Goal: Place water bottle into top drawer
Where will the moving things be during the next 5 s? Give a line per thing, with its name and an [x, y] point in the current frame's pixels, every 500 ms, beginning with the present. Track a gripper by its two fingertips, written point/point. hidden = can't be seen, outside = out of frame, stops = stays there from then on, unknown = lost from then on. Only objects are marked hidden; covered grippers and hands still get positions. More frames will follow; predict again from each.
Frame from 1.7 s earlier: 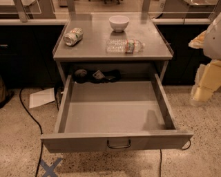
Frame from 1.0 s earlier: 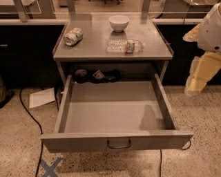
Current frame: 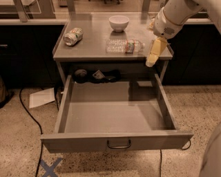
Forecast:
robot gripper: [149, 65]/[148, 28] [148, 65]/[146, 27] [144, 61]/[141, 25] [139, 57]/[133, 23] [133, 55]/[126, 22] [128, 57]/[122, 25] [123, 59]/[118, 29] [120, 61]/[117, 31] [119, 61]/[119, 33] [118, 62]/[118, 35] [118, 60]/[117, 39]

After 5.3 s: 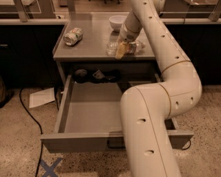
clear plastic water bottle: [125, 48] [124, 46] [123, 46] [122, 50] [121, 56] [118, 63] [115, 69] [114, 81] [114, 93] [115, 99] [115, 102]
robot gripper: [118, 58]/[117, 42] [116, 54]/[117, 40] [115, 55]/[116, 40] [115, 57]/[115, 43] [114, 64]/[114, 49] [111, 71]/[110, 57] [109, 78]/[106, 65] [108, 90]/[106, 76] [107, 101]/[105, 87] [108, 107]/[107, 93] [109, 110]/[107, 96]

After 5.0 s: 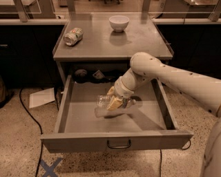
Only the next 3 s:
clear plastic water bottle: [115, 102] [113, 108] [112, 113] stops
robot gripper: [109, 110]/[107, 96] [107, 116]/[105, 102] [105, 121]/[105, 106] [105, 121]/[105, 106] [105, 121]/[105, 106] [107, 123]/[105, 104] [110, 130]/[105, 97]

